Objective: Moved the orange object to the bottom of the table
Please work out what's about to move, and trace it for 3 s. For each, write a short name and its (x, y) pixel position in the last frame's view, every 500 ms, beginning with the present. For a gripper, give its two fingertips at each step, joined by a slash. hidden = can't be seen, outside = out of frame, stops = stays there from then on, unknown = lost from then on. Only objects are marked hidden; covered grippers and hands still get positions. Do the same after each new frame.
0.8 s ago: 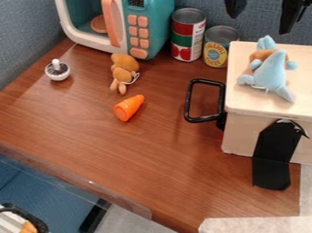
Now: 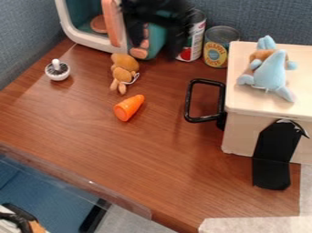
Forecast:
orange toy carrot: (129, 108) (129, 108) (130, 108) (132, 109) (134, 111) (136, 132) (138, 153)
robot gripper: (136, 46)/(172, 59) (121, 65)/(153, 77) (114, 82)/(142, 93) (120, 96)/(143, 106) (125, 110)/(144, 118) (128, 131)/(147, 140) (130, 151)/(150, 161)

